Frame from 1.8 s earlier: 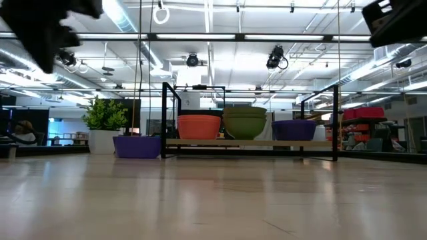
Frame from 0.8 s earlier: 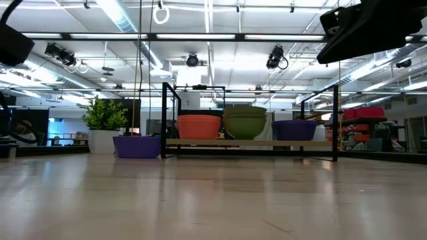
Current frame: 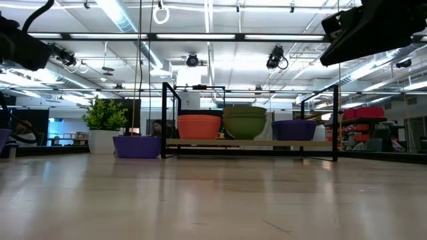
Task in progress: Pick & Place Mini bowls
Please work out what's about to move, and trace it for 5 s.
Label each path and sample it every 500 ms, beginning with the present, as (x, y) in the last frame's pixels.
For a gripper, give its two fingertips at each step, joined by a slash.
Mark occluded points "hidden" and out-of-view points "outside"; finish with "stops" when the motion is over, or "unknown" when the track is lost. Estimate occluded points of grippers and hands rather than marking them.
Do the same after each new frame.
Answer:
purple mini bowl: (0, 144) (2, 144) (49, 137) (153, 96) (191, 69) (198, 61) (203, 57) (217, 64) (268, 107) (289, 99) (290, 105)
robot's left gripper: outside outside (25, 138)/(24, 137) (157, 56)/(156, 56) (175, 36)/(174, 35) (177, 38)/(176, 38) (178, 35)/(177, 34) (192, 33)/(188, 30) (202, 46)/(196, 34) (201, 46)/(196, 36) (202, 49)/(197, 39)
robot's right gripper: (327, 62)/(325, 63) (327, 62)/(325, 63) (327, 62)/(324, 62) (323, 21)/(319, 23) outside/(257, 8) (236, 13)/(215, 27) (240, 11)/(224, 23) (244, 23)/(242, 23) (283, 99)/(283, 99) (287, 81)/(287, 81) (280, 99)/(280, 99)

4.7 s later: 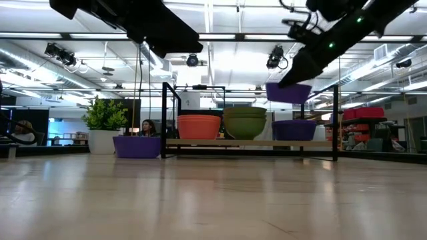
purple mini bowl: (288, 93) (291, 113) (290, 123) (290, 125) stops
robot's left gripper: (202, 48)/(198, 39) (202, 49)/(197, 39) (202, 49)/(197, 40) (202, 49)/(197, 40) (202, 49)/(197, 40) (199, 54)/(194, 45) (115, 127)/(107, 134) (133, 130)/(128, 136) (131, 135)/(127, 139) (127, 137)/(123, 140) (126, 138)/(123, 140)
robot's right gripper: (279, 85)/(279, 85) (279, 105)/(279, 105) (278, 116)/(278, 116) (278, 117)/(279, 116) (273, 86)/(277, 87) (307, 26)/(298, 35) (344, 50)/(331, 57) (335, 52)/(324, 59) (336, 54)/(325, 61) (337, 57)/(326, 63) (339, 61)/(328, 67)

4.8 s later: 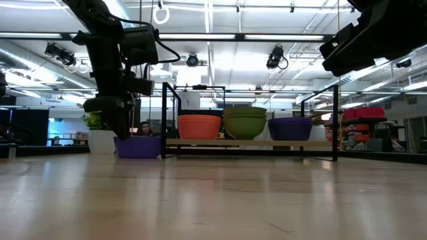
purple mini bowl: (138, 147) (133, 147) (128, 147) (151, 128) (207, 93) (225, 103) (250, 104) (278, 96) (282, 85) (291, 110) (292, 115)
robot's left gripper: (127, 137)/(124, 140) (125, 138)/(122, 140) (116, 141)/(116, 141) (131, 103)/(131, 103) (180, 72)/(180, 72) (189, 78)/(189, 78) (213, 63)/(209, 61) (193, 87)/(184, 83) (188, 104)/(182, 104) stops
robot's right gripper: (339, 61)/(328, 67) (339, 61)/(328, 67) (339, 61)/(328, 67) (329, 29)/(316, 37) (283, 17)/(261, 32) (270, 57)/(244, 67) (275, 89)/(273, 90) (289, 63)/(288, 63) (276, 80)/(276, 80) (286, 109)/(286, 109) (286, 110)/(286, 110)

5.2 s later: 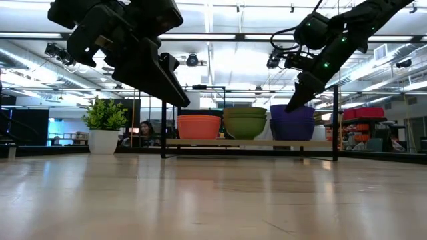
purple mini bowl: (292, 115) (294, 122) stops
robot's left gripper: (188, 104)/(182, 104) (188, 104)/(182, 104) (188, 104)/(182, 104) (188, 105)/(182, 104) (188, 105)/(182, 104) (193, 107)/(189, 106) (195, 107)/(191, 106) (193, 106)/(189, 105) (191, 105)/(187, 104) (202, 93)/(201, 92) (177, 48)/(177, 48)
robot's right gripper: (286, 110)/(286, 110) (287, 111)/(287, 111) (277, 79)/(277, 81) (325, 29)/(320, 34) (340, 11)/(338, 13) (352, 7)/(352, 7) (335, 41)/(335, 41) (346, 40)/(346, 40) (367, 36)/(366, 37) (359, 52)/(358, 52) (359, 51)/(358, 51)

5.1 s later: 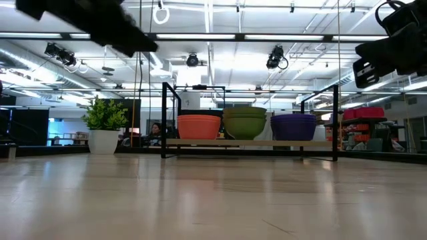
robot's left gripper: (160, 49)/(160, 49) (110, 34)/(110, 34) (97, 39)/(97, 39) (97, 50)/(97, 50) stops
robot's right gripper: (359, 51)/(358, 51) (359, 51)/(358, 51) (359, 51)/(358, 51) (359, 50)/(358, 51) (359, 50)/(358, 51) (356, 39)/(356, 40) (349, 51)/(349, 51) stops

